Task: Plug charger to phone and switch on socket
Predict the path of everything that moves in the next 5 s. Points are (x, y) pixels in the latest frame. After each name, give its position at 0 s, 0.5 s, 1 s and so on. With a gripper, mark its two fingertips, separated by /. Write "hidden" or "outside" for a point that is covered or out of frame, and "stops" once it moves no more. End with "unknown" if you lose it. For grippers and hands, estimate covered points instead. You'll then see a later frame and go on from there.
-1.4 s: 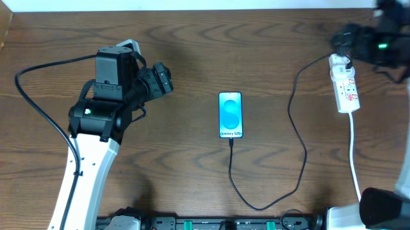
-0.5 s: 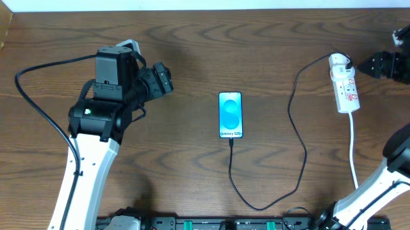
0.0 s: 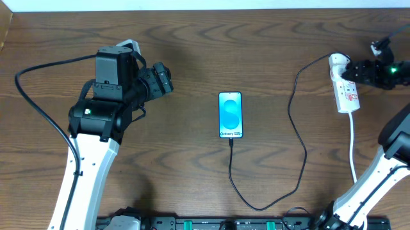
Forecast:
robot's right gripper: (345, 73)/(365, 78) (336, 69)/(357, 73) (336, 68)/(358, 73) (333, 73)/(355, 77) (330, 75)/(352, 80) (325, 77)/(348, 81) (327, 77)/(352, 81) (328, 77)/(353, 81) (328, 73)/(353, 77) stops

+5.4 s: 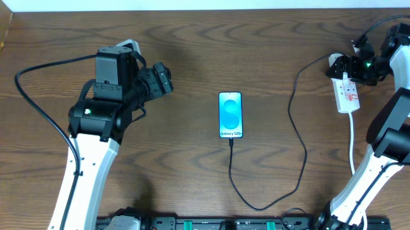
robot's left gripper: (140, 81)/(168, 72) (140, 81)/(168, 72) (140, 81)/(168, 72) (140, 81)/(168, 72) (131, 99)/(160, 89) (103, 135)/(134, 124) (89, 145)/(119, 133) (88, 134)/(116, 124) (92, 125)/(117, 118) (99, 134)/(123, 122) (110, 133)/(140, 128)
robot's right gripper: (327, 72)/(351, 78) (336, 76)/(359, 87) (372, 50)/(408, 59) stops

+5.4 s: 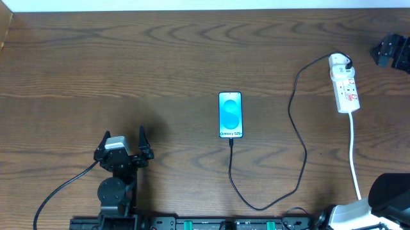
robot's right gripper: (373, 50)/(408, 60) (373, 50)/(408, 60) (373, 50)/(408, 59) (316, 39)/(351, 33) (304, 100)/(340, 92) (304, 122)/(341, 116) (311, 128)/(348, 127) (313, 127)/(350, 127) (310, 128)/(346, 127) stops

